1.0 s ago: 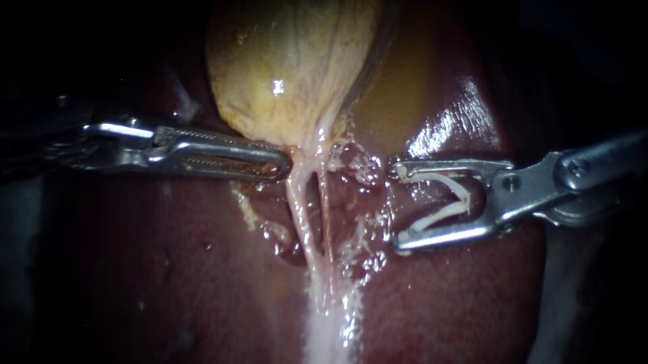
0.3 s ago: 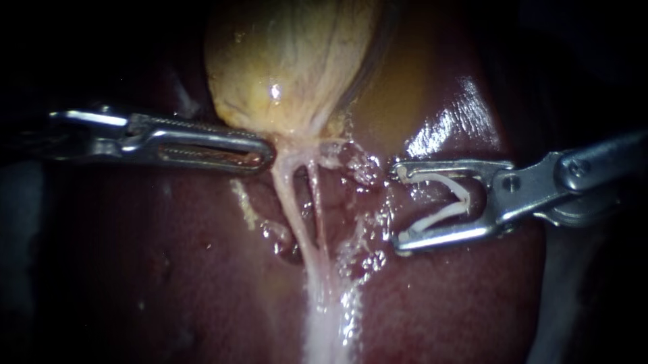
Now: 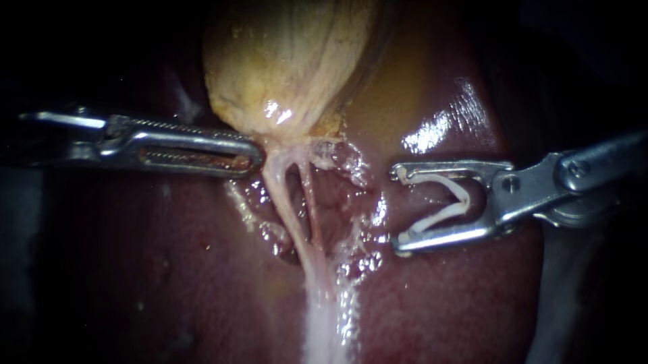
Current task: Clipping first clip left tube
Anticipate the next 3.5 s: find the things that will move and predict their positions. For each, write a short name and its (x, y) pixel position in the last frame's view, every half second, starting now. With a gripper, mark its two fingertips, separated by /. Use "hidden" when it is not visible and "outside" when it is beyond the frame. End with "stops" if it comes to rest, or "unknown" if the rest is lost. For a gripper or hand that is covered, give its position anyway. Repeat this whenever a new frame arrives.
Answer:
white surgical clip: (437, 203) (401, 218) (337, 243) (319, 253) (305, 277) (301, 277) (298, 276) (296, 276)
left gripper: (262, 153)/(260, 165) (262, 155)/(260, 167) (266, 157)/(264, 169) (269, 159)/(267, 171) stops
right gripper: (392, 171)/(394, 247) (359, 189)/(360, 264) (301, 212)/(298, 282) (288, 222)/(278, 293) (267, 256)/(268, 321) (264, 264)/(264, 308) (260, 271)/(261, 295) (258, 276)/(258, 287)

